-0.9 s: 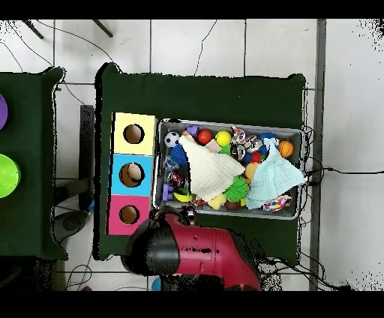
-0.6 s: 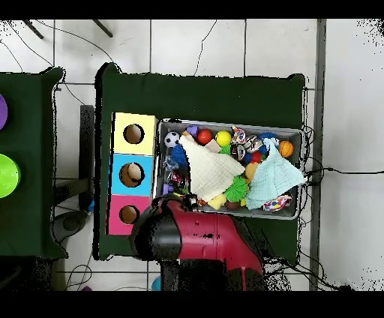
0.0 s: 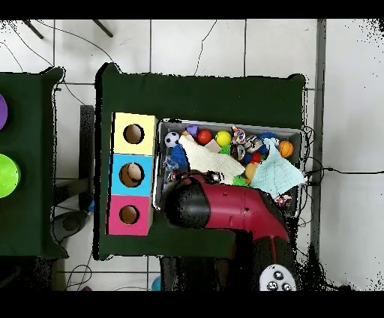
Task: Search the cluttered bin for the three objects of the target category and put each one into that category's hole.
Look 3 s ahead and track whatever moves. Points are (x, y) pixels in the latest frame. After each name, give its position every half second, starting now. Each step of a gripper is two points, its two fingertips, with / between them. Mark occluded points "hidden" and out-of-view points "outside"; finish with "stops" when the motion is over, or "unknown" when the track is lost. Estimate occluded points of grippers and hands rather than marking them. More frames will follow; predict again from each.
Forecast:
gripper: (197, 173)/(211, 172) (215, 156)/(229, 156) (223, 142)/(236, 141) (227, 124)/(240, 123) (229, 117)/(242, 115) (232, 123)/(244, 121) (234, 127)/(245, 124)

